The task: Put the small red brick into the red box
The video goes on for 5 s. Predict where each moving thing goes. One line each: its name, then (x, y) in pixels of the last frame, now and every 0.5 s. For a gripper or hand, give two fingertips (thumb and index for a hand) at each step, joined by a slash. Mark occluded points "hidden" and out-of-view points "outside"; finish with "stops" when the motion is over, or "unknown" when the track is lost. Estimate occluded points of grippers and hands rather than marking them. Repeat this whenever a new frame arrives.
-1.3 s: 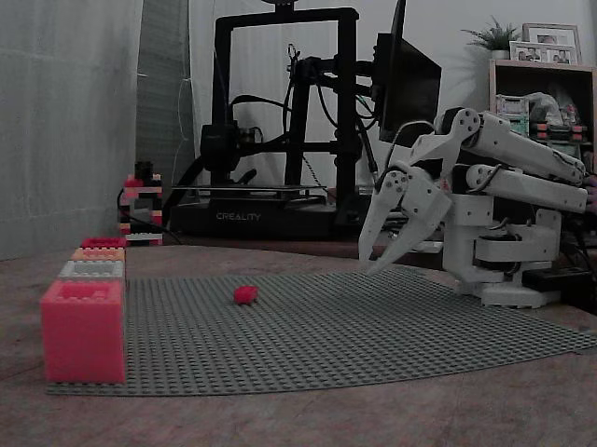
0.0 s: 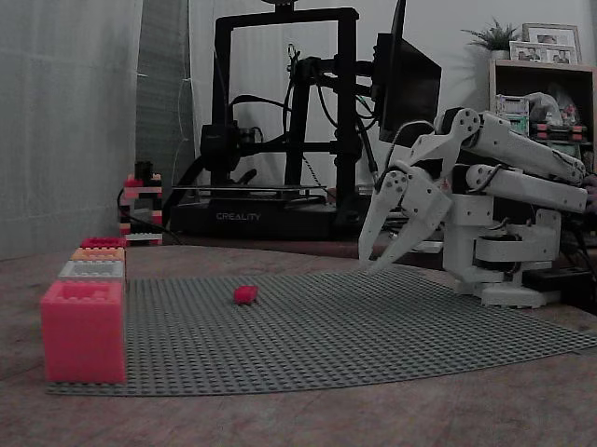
small red brick: (245, 294) (245, 294) (245, 294) (245, 294) (246, 294) (229, 278) (159, 212) hidden hidden hidden hidden
human hand: outside outside (576, 149)/(571, 156) (558, 141)/(554, 149) (544, 135)/(540, 142) (541, 135)/(536, 142) (533, 136)/(527, 143) (529, 138)/(524, 145) (526, 140)/(520, 148) (543, 144)/(537, 151) (582, 148)/(576, 156)
gripper: (367, 273)/(367, 273) (367, 272)/(367, 272) (346, 248)/(330, 241) (272, 263)/(244, 256) (268, 299)/(242, 296) (253, 300)/(243, 299) (141, 202)/(135, 196) (111, 208)/(106, 201) (104, 234)/(98, 225) (112, 221)/(108, 214) (265, 198)/(265, 198)

